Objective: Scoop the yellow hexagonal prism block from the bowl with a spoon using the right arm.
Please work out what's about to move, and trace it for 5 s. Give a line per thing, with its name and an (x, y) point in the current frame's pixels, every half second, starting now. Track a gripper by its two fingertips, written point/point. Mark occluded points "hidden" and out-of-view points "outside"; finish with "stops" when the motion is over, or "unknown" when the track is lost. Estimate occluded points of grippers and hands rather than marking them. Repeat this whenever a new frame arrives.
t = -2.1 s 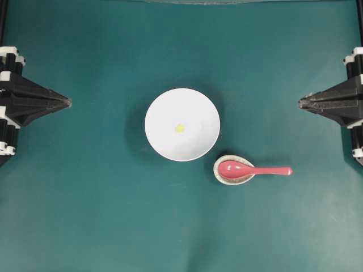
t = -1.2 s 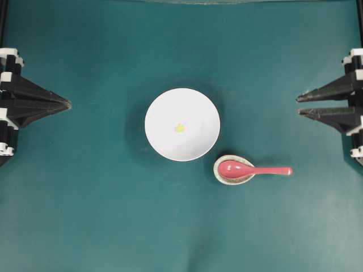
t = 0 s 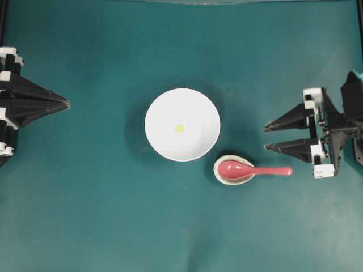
red spoon: (250, 170) (250, 170) (250, 170) (250, 170) (250, 170) (250, 170) (247, 170) (236, 156) (226, 141) (215, 130) (205, 125)
robot's right gripper: (272, 154)/(268, 122) (271, 174)/(267, 143) (268, 181)/(265, 155) (267, 180)/(265, 154) (266, 181)/(265, 156) (266, 181)/(264, 156) (263, 178)/(261, 159) (258, 165)/(258, 145) (242, 147)/(243, 127) (235, 134)/(237, 115) (221, 132)/(223, 113)

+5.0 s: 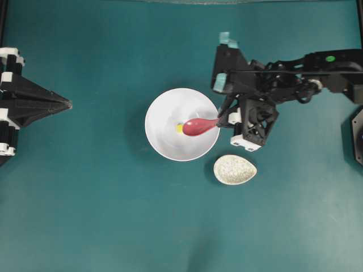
red spoon: (205, 125) (204, 121) (197, 125) (188, 124) (179, 122) (174, 120) (172, 119) (172, 118) (172, 116) (175, 109) (183, 92)
yellow hexagonal block: (180, 128) (180, 128) (175, 129) (165, 126) (155, 123) (150, 120) (149, 118) (150, 118) (151, 117) (152, 109) (154, 91)
robot's right gripper: (220, 132)/(222, 113) (217, 128)/(220, 110) (210, 132)/(213, 114) (193, 131)/(196, 112) (188, 127)/(191, 109) (185, 124)/(188, 105) (184, 123)/(187, 105) (186, 123)/(189, 105) (185, 127)/(188, 109) (185, 117)/(188, 96) (198, 99)/(201, 75)

